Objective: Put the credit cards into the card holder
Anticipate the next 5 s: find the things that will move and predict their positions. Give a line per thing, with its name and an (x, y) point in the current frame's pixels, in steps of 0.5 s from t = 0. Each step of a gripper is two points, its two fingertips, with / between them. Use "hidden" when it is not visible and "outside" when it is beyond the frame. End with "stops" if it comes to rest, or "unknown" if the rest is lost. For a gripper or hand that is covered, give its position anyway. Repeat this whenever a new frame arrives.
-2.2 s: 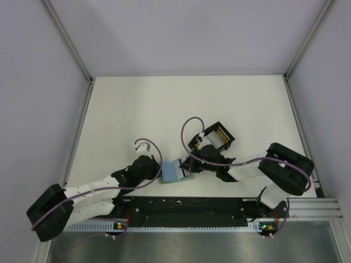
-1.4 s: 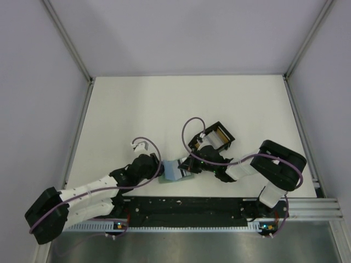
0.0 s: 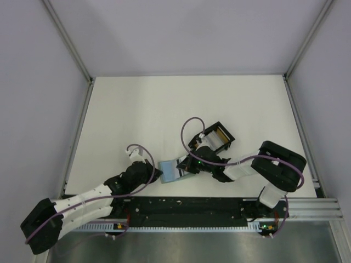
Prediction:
grey credit card with black stripe: (179, 168) (177, 169) (176, 170) (173, 171) (172, 170) (169, 168) stops
robot's right gripper: (177, 166)/(177, 166) (174, 168)/(175, 168) (178, 168)/(182, 168) (171, 170)/(175, 170) (171, 169)/(175, 168) (196, 140)/(205, 140) (210, 137)/(222, 136) (209, 138)/(220, 137) (210, 137)/(215, 137) stops

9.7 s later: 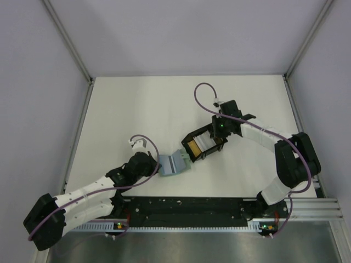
grey credit card with black stripe: hidden hidden hidden hidden (218, 125) (210, 127) (201, 130) (203, 126) (206, 122) (202, 124) (191, 143)
robot's right gripper: (211, 136)/(212, 136) (213, 136)/(214, 136) (215, 134)/(216, 134) (220, 137)/(221, 136) (220, 128)/(220, 128) (212, 129)/(212, 129) (202, 131)/(202, 131) (198, 129)/(198, 129) (206, 124)/(206, 124) (206, 123)/(206, 123) (188, 147)/(188, 147)

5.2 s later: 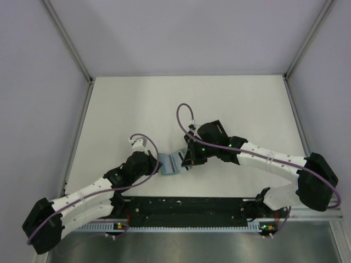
grey credit card with black stripe: (185, 160) (180, 159) (176, 157) (175, 158) (173, 158) (172, 158) (172, 154) (174, 155) stops
robot's right gripper: (182, 165)/(182, 165) (179, 162)/(179, 162) (175, 160)/(175, 160) (174, 162)/(174, 162) (172, 161)/(172, 161) (171, 161)/(171, 161) (171, 158)/(171, 158) (174, 157)/(174, 157) (172, 159)/(172, 159) stops

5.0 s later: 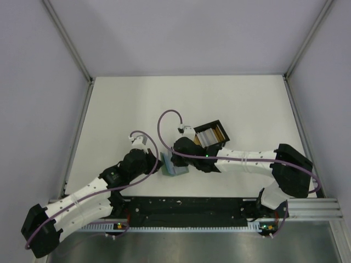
grey credit card with black stripe: (173, 158) (173, 158) (173, 158) (174, 160) (176, 161) (178, 163) (180, 165) (179, 165) stops
robot's left gripper: (162, 163)/(162, 163) (162, 162)/(162, 162) (162, 162)/(162, 162) (162, 162)/(162, 162) (161, 163)/(161, 163) (158, 170)/(158, 170) stops
robot's right gripper: (172, 159)/(172, 159) (171, 160)/(171, 160) (170, 160)/(170, 160) (169, 161)/(169, 161) (178, 159)/(178, 159) (179, 163)/(179, 163) (178, 168)/(178, 168) (180, 167)/(180, 167) (176, 167)/(176, 167) stops

